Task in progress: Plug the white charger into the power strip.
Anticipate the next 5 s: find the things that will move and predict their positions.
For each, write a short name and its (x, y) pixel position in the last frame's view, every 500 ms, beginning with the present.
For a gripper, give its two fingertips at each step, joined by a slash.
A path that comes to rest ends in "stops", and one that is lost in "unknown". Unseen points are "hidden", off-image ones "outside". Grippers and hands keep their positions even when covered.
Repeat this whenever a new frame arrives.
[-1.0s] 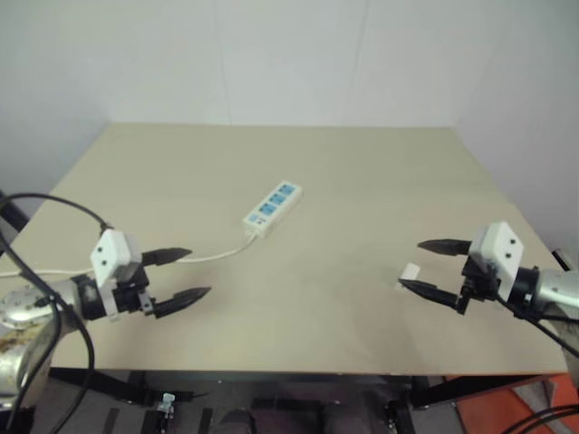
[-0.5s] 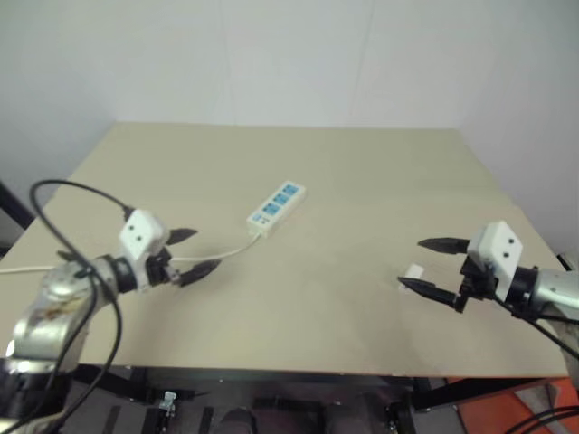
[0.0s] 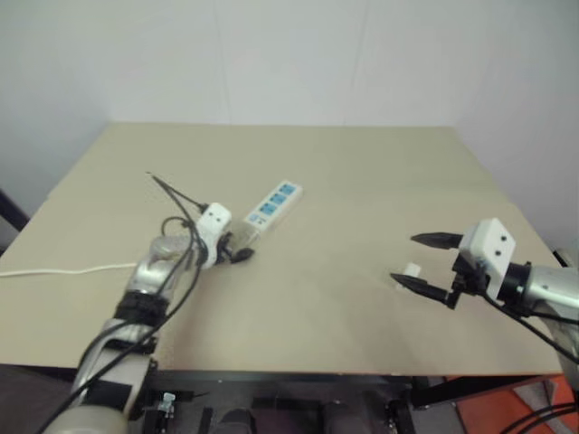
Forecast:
white power strip with blue sockets: (273, 209) (273, 209) (283, 244) (290, 272) (290, 272) (292, 273) (319, 308) (324, 314) stops
left gripper: (234, 230)/(255, 250) (251, 237)/(255, 241) (246, 261)/(250, 280) (239, 264)/(248, 301) (262, 262)/(273, 295) (265, 264)/(276, 294) (289, 288)/(292, 322) (297, 294)/(297, 328) stops
right gripper: (410, 238)/(389, 274) (411, 241)/(389, 276) (408, 237)/(388, 273) (407, 237)/(386, 273) (405, 235)/(385, 271) (400, 231)/(380, 269) (397, 235)/(385, 276) (398, 264)/(416, 304) (390, 271)/(421, 298) (390, 280)/(418, 296) (394, 288)/(412, 295)

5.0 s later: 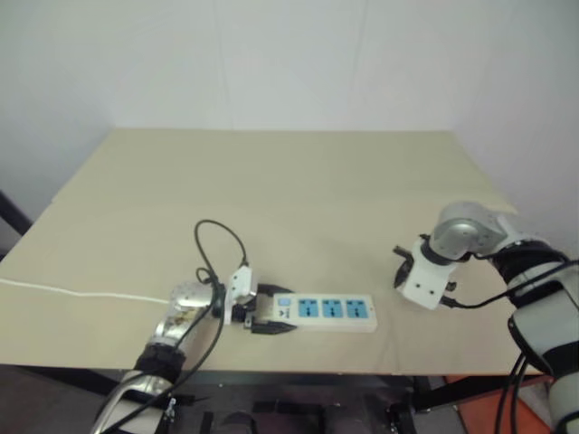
white charger: (408, 280) (362, 259) (314, 256) (306, 277) (304, 289) (306, 293) (313, 296) (310, 296) stops
left gripper: (295, 292)/(298, 326) (295, 292)/(299, 327) (294, 291)/(297, 326) (293, 291)/(297, 326) (293, 291)/(297, 326) (294, 291)/(297, 327) (296, 293)/(299, 328) (293, 293)/(296, 328) (288, 290)/(290, 326) (267, 277)/(268, 316) (246, 263)/(245, 307)
right gripper: (394, 288)/(412, 295) (348, 252)/(352, 269) (302, 239)/(299, 253) (295, 261)/(291, 276) (294, 275)/(290, 290) (296, 280)/(293, 295) (305, 284)/(300, 303) (301, 285)/(296, 316) (304, 282)/(299, 320) (329, 270)/(324, 306) (356, 257)/(350, 295)

